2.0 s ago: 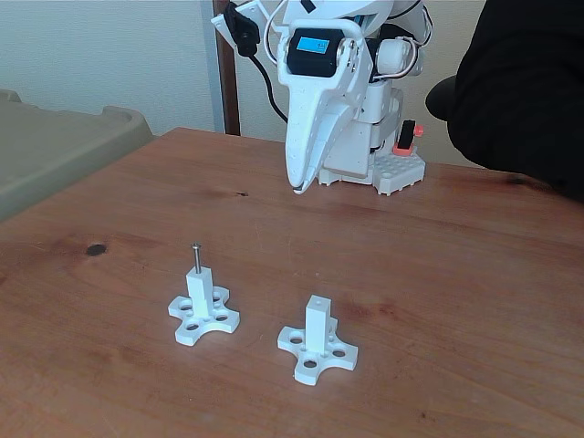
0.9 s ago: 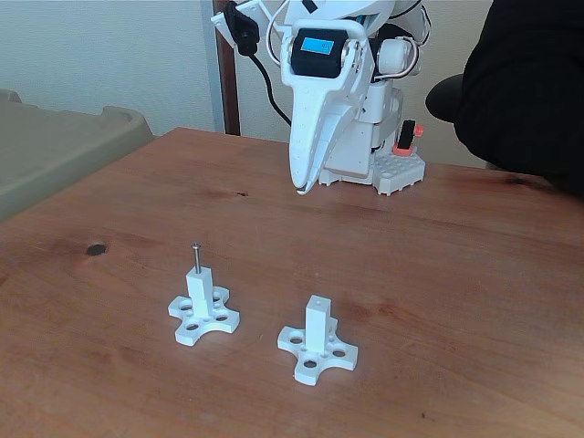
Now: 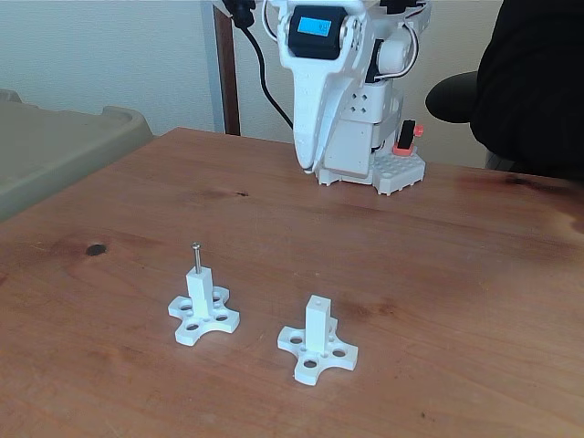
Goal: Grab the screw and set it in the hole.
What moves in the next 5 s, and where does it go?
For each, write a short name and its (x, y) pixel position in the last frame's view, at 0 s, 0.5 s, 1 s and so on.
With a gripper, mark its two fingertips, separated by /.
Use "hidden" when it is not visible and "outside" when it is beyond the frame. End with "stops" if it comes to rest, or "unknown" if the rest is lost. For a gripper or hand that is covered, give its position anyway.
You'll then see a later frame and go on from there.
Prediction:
gripper: (306, 170)/(306, 170) (302, 145)/(302, 145) (291, 126)/(291, 126) (270, 159)/(270, 159) (218, 171)/(218, 171) (213, 198)/(202, 201) (201, 213)/(182, 219) (204, 218)/(185, 226) (207, 225)/(186, 235) (209, 230)/(187, 241) (207, 239)/(185, 251)

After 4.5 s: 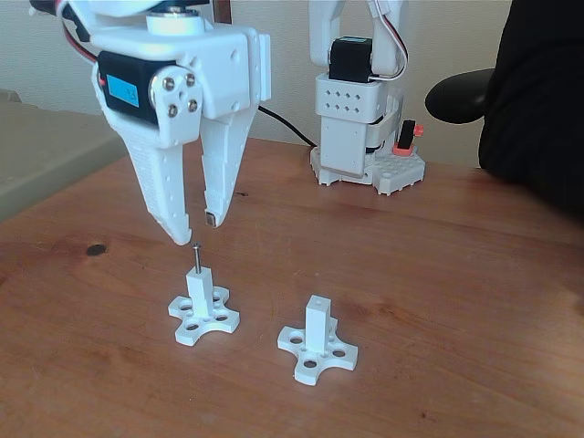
gripper: (209, 230)/(187, 241) (207, 239)/(185, 251) (210, 245)/(188, 257) (205, 253)/(183, 265) (204, 252)/(182, 264) (200, 251)/(178, 263) (203, 256)/(181, 268) (204, 257)/(182, 269) (203, 256)/(186, 267) (200, 259)/(186, 266) (199, 258)/(194, 261)

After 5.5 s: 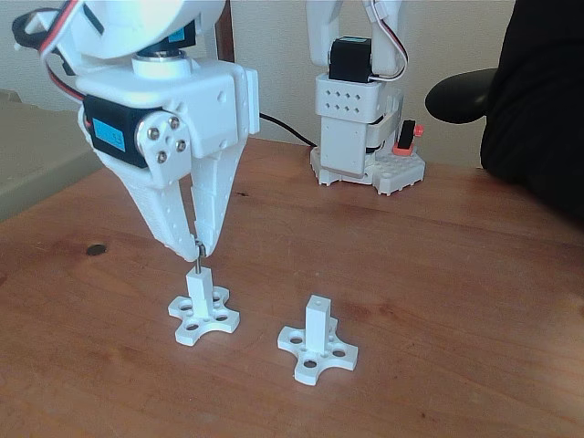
silver screw: (198, 258) (198, 257) (202, 255) (206, 253) (221, 253) (234, 244) (275, 242) (297, 252) (318, 263) (320, 270) (322, 277)
gripper: (197, 259)/(194, 260) (197, 259)/(194, 260) (188, 263)/(186, 264) (202, 252)/(200, 254) (224, 256)/(222, 258) (231, 240)/(228, 242) (278, 236)/(276, 238) (300, 247)/(298, 248) (321, 260)/(319, 261) (326, 262)/(324, 264) (326, 272)/(325, 274)

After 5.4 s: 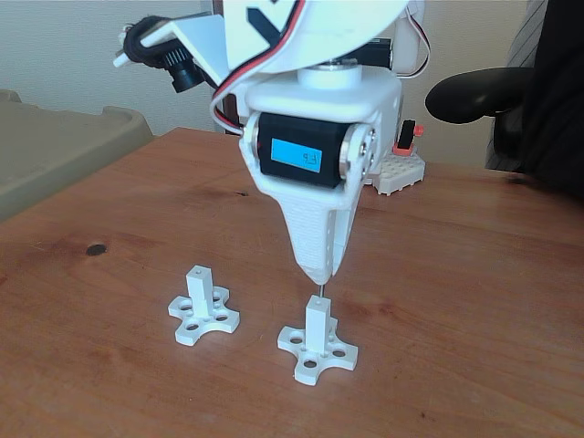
gripper: (326, 278)/(325, 280) (325, 274)/(323, 276) (325, 278)/(324, 280) (325, 283)/(324, 286) (325, 289)/(323, 291) (324, 290)/(320, 297) (326, 285)/(317, 298) (309, 279)/(296, 296) (287, 248)/(272, 265) (297, 173)/(289, 178) (306, 171)/(306, 171)

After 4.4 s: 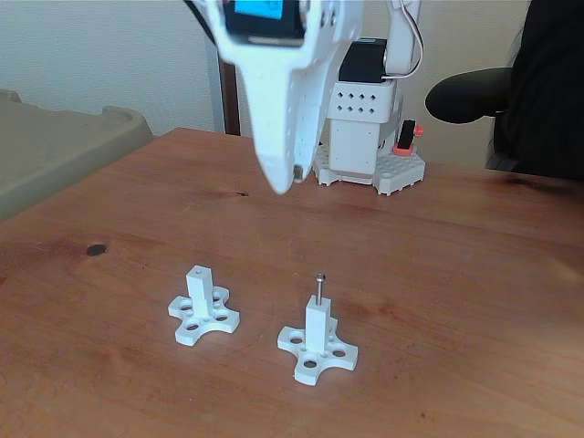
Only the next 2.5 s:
gripper: (292, 187)/(281, 195) (304, 162)/(304, 162) (307, 196)/(307, 196) (310, 208)/(310, 208) (305, 196)/(305, 196) (301, 193)/(301, 193)

